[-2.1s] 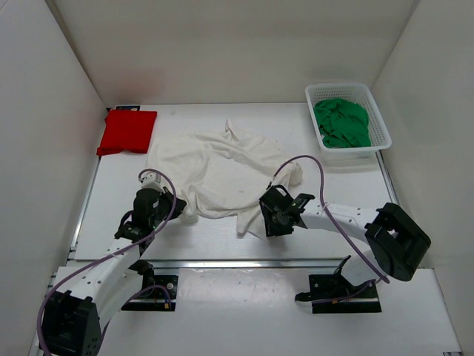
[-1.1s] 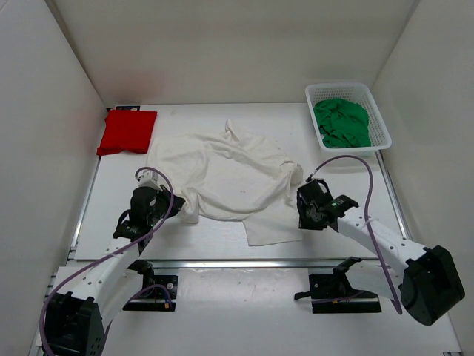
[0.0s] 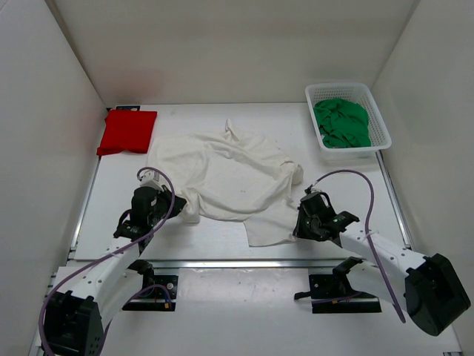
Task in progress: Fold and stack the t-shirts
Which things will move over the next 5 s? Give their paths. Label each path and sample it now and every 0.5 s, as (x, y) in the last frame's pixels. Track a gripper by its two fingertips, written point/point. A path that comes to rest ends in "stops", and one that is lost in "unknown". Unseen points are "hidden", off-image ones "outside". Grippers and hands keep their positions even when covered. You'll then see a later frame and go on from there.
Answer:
white t-shirt: (227, 180) (235, 153) (241, 136) (250, 159) (232, 88) (228, 99) (233, 146) (237, 170) (237, 170) (236, 160) (236, 158)
robot's left gripper: (185, 200)/(185, 200) (162, 110)/(162, 110) (113, 62)/(113, 62) (153, 91)/(153, 91) (140, 42)/(140, 42) (129, 84)/(129, 84) (155, 192)/(155, 192) (155, 200)/(155, 200) (154, 196)/(154, 196) (149, 186)/(149, 186) (151, 183)/(151, 183)
robot's right gripper: (295, 233)/(297, 233) (306, 132)/(309, 132) (335, 47)/(338, 47) (310, 37)/(313, 36) (325, 16)/(328, 16) (319, 65)/(322, 65) (306, 199)/(308, 199) (302, 235)/(304, 236) (317, 210)/(319, 211) (309, 173)/(311, 174) (300, 159)/(302, 160)

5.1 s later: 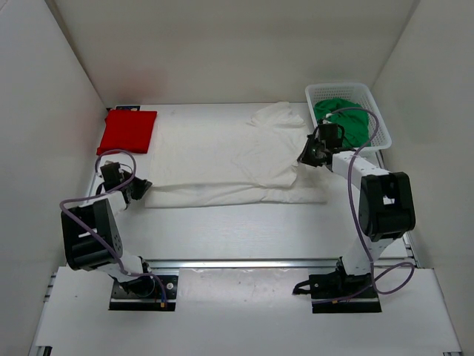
white t-shirt: (236, 157) (236, 156) (236, 156) (236, 156) (235, 156) (235, 168) (235, 174) stops
robot's left gripper: (149, 183)/(149, 183) (144, 185)/(148, 176) (147, 202)/(150, 196) (152, 206)/(154, 201) (152, 200)/(152, 200) (146, 211)/(146, 211) (145, 220)/(154, 207) (193, 198)/(195, 197) (201, 201)/(203, 200) (212, 208)/(214, 208) (224, 211)/(225, 211)
robot's right gripper: (300, 159)/(301, 160) (297, 151)/(298, 152) (305, 161)/(307, 162) (322, 192)/(330, 198) (324, 192)/(325, 193) (326, 207)/(327, 208) (323, 207)/(331, 213) (290, 201)/(291, 201) (281, 196)/(282, 196) (271, 162)/(272, 163) (264, 175)/(274, 176)

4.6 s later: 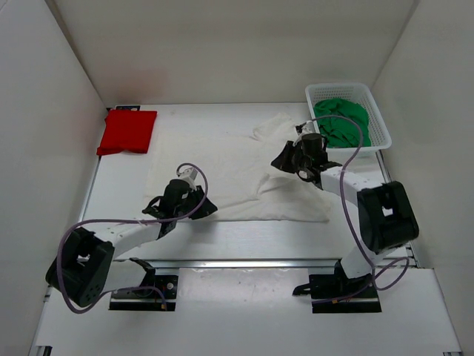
white t-shirt: (235, 174) (235, 174) (235, 174) (235, 174) (235, 174) (235, 174) (235, 174) (235, 175) (233, 185) (233, 190) (233, 190)
robot's left gripper: (214, 208)/(216, 208) (224, 211)/(226, 210) (222, 213)/(224, 212) (222, 213)/(224, 212) (223, 213)/(225, 213) (222, 215)/(224, 215) (219, 212)/(221, 211) (222, 209)/(225, 209) (214, 218)/(216, 217) (206, 208)/(210, 207) (209, 207)/(213, 206)
robot's right gripper: (272, 163)/(273, 164) (262, 174)/(273, 175) (263, 175)/(272, 175) (261, 177)/(268, 177) (261, 178)/(262, 178) (254, 176)/(256, 175) (249, 172)/(253, 171) (265, 178)/(267, 178) (272, 213)/(274, 213) (275, 188)/(276, 188) (279, 125)/(289, 126)

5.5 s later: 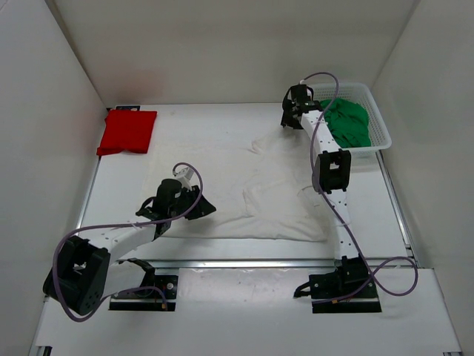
robot's left gripper: (211, 209)/(215, 208) (210, 204)/(213, 203) (190, 171)/(194, 169) (168, 159)/(172, 155) (147, 153)/(154, 148) (154, 146)/(163, 141) (155, 145)/(161, 141) (157, 143)/(157, 143) (158, 145)/(158, 145) (156, 142)/(156, 142) (150, 147)/(150, 147)
robot's right gripper: (285, 126)/(294, 128) (284, 128)/(287, 129) (284, 126)/(290, 128) (284, 125)/(291, 127) (283, 127)/(285, 127) (276, 125)/(277, 126) (271, 126)/(272, 127) (277, 123)/(278, 124) (280, 114)/(281, 114) (284, 150)/(285, 150) (299, 167)/(301, 167)

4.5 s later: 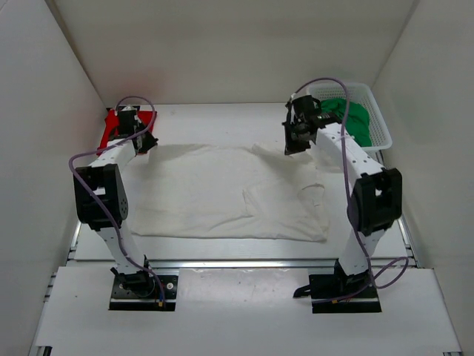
white t-shirt: (231, 192) (229, 199) (229, 204) stops
robot's left gripper: (156, 143)/(156, 143) (150, 147)/(150, 147) (143, 161)/(143, 161) (142, 188)/(142, 187) (162, 170)/(166, 166) (209, 195)/(213, 194) (214, 196)/(217, 195) (211, 197)/(214, 195) (214, 193)/(217, 191) (198, 184)/(200, 182) (177, 188)/(178, 185)
robot's right gripper: (286, 152)/(288, 152) (300, 170)/(302, 170) (311, 186)/(313, 187) (306, 218)/(307, 218) (303, 200)/(305, 200) (272, 191)/(279, 191) (265, 191)/(272, 192) (254, 210)/(258, 210) (271, 202)/(273, 202) (290, 196)/(292, 197) (310, 187)/(312, 188)

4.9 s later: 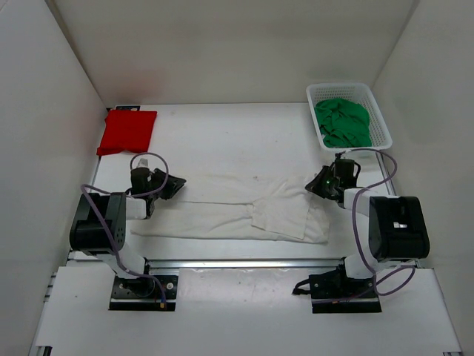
white t-shirt: (230, 207) (230, 207) (224, 193) (214, 171) (212, 165) (212, 165) (218, 168) (241, 177) (244, 179) (244, 179) (244, 184)
robot's left gripper: (183, 183)/(184, 180) (180, 177)/(182, 174) (211, 186)/(214, 184) (201, 201)/(206, 199) (192, 199)/(198, 197) (186, 197)/(192, 195) (189, 197)/(195, 195) (197, 217)/(205, 216) (181, 218)/(190, 216) (184, 227)/(191, 226) (192, 231)/(192, 231)
robot's right gripper: (307, 185)/(309, 186) (296, 180)/(300, 181) (270, 185)/(271, 185) (244, 133)/(246, 133) (236, 161)/(241, 160) (209, 203)/(218, 203) (215, 205)/(216, 205) (276, 205)/(281, 207) (261, 244)/(269, 244) (254, 251)/(260, 252) (258, 255)/(259, 255)

